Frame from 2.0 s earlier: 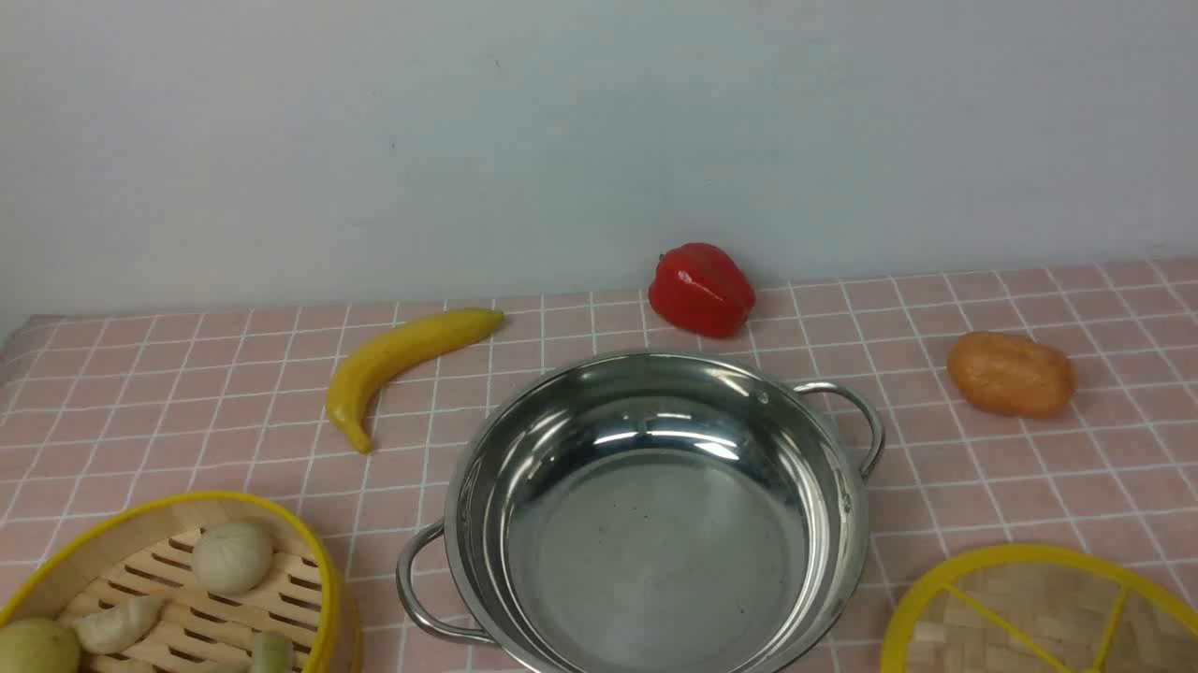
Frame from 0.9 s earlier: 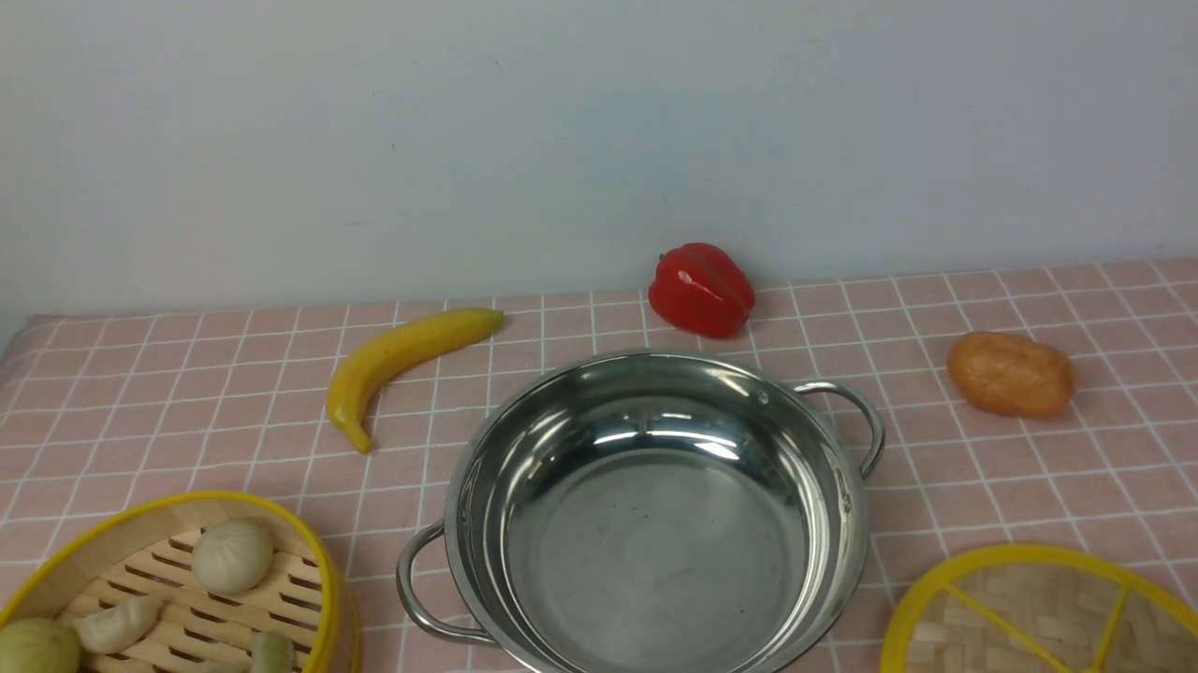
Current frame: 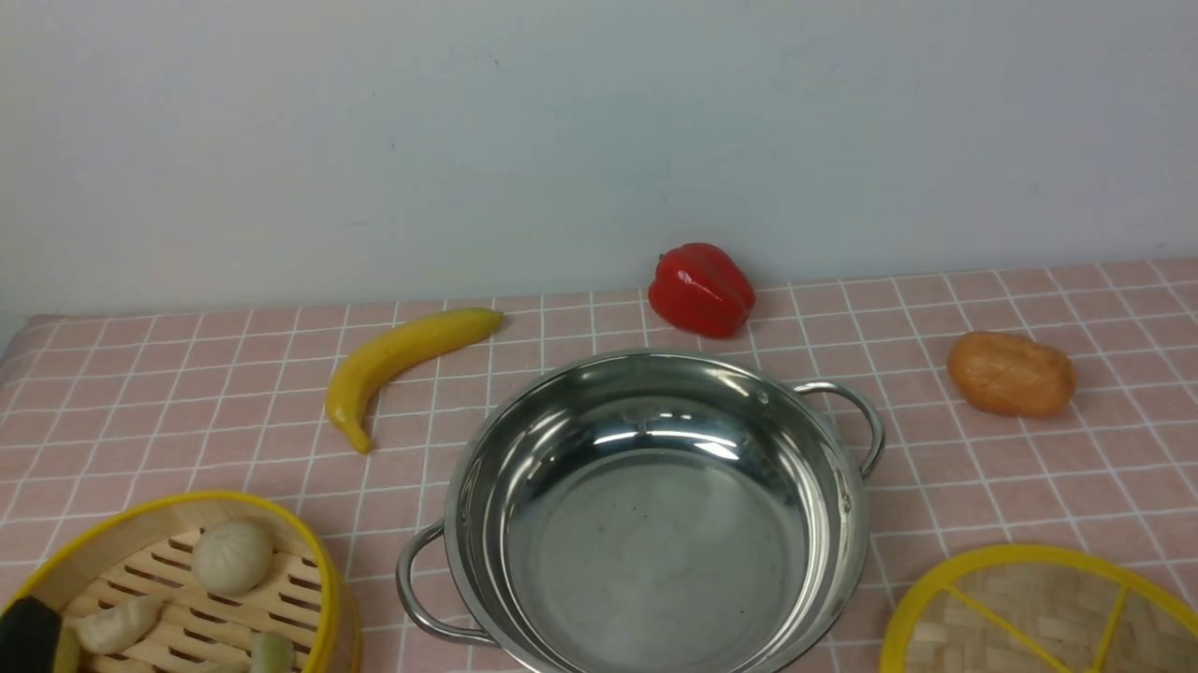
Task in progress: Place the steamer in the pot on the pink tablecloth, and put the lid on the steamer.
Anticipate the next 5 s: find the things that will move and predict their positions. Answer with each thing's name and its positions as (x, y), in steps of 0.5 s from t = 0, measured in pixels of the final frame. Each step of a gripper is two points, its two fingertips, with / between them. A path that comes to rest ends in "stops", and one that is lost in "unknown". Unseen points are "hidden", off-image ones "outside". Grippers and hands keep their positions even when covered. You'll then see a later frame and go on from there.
yellow-rimmed bamboo steamer with dumplings: (172, 621) (172, 621) (172, 621) (171, 621) (168, 608) (218, 514) (474, 368) (630, 466) (645, 517) (661, 531) (661, 529)
robot's left gripper: (4, 632)/(54, 622) (31, 583)/(83, 569) (232, 632)/(270, 644) (300, 662)/(334, 666) outside (266, 505)/(276, 508) (557, 453)/(564, 463) (656, 578)/(659, 591) (665, 624)/(668, 636) (657, 567)/(684, 643) (576, 243)/(576, 243)

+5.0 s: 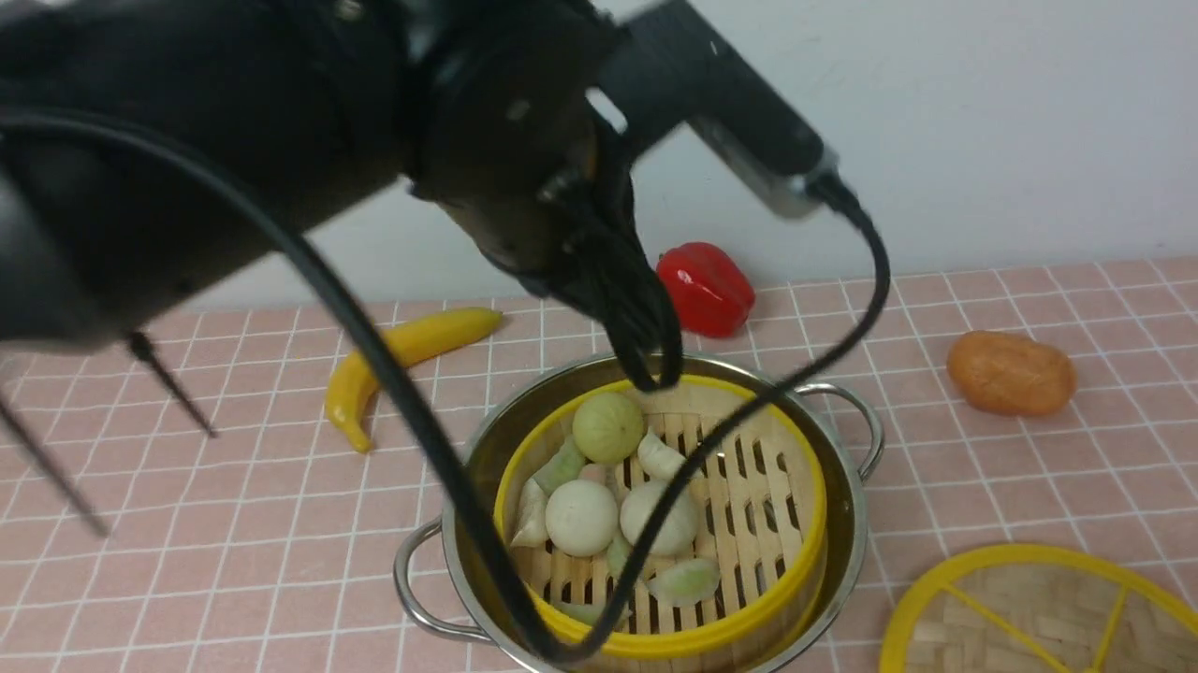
robot's left gripper: (576, 243)/(576, 243) (559, 69)/(560, 70) (161, 332)/(166, 333) outside outside outside outside outside stops
robot's right gripper: outside outside outside outside outside outside outside outside outside outside/(1168, 667) outside/(1130, 669)

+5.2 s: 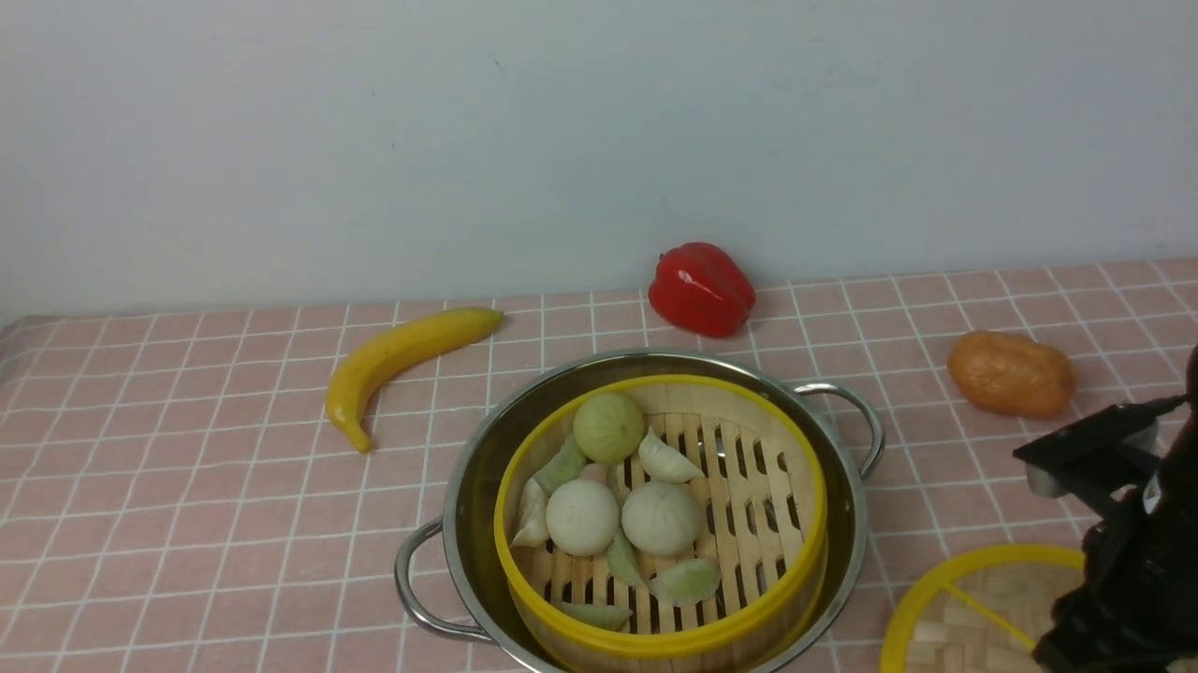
yellow-rimmed woven bamboo lid: (1071, 662) (1077, 659) (1063, 489) (926, 424) (710, 459) (651, 450) (638, 431) (653, 447) (661, 467) (656, 476) (666, 511)
robot's right gripper: outside outside (1139, 481)/(1161, 466) (970, 319)/(983, 301) (707, 408)/(712, 384) (686, 455)/(689, 432) (657, 404)/(663, 381) (678, 408)/(689, 386) (677, 447)/(686, 425) (657, 440)/(665, 418) (660, 460)/(666, 438)

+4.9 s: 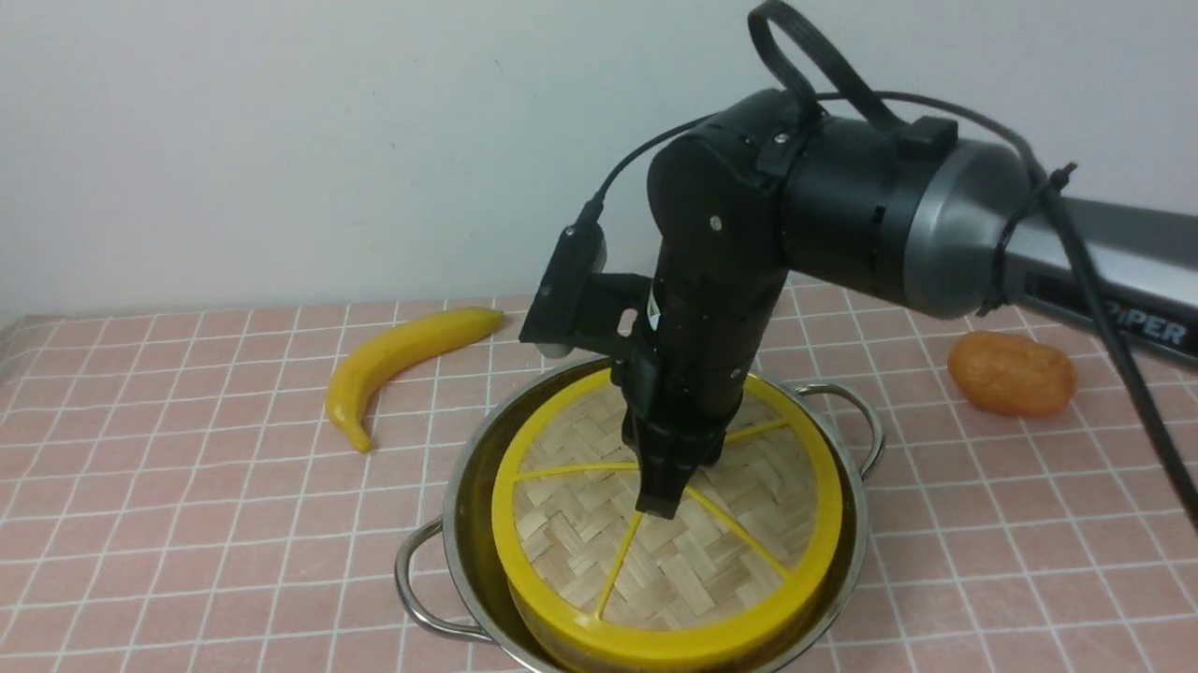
robot's right gripper: (663, 469)/(669, 447) (651, 449)/(660, 423) (642, 472)/(661, 421) (651, 462)/(659, 441) (659, 458)/(667, 436) (662, 460)/(670, 438) (657, 461)/(664, 440) (653, 457)/(661, 436) (649, 461)/(659, 440) (637, 340)/(652, 318) (581, 280)/(582, 279)

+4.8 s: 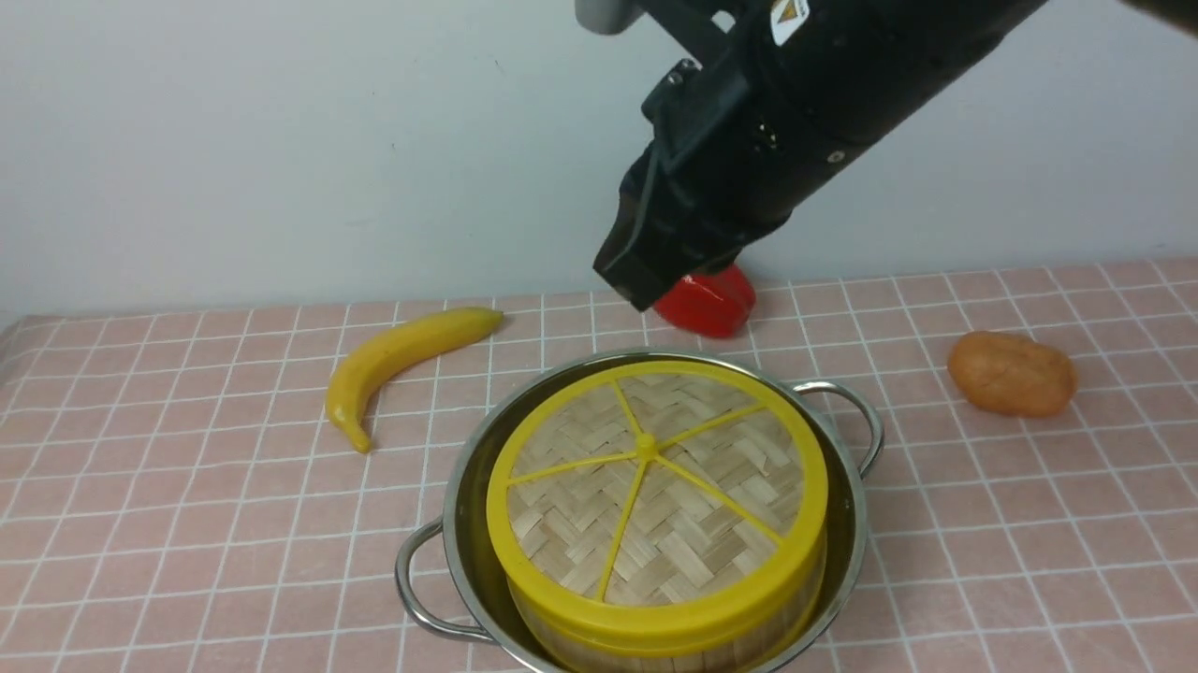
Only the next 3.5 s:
robot's right gripper: (625, 270)/(625, 270) (703, 348)/(705, 345) outside outside outside outside stops

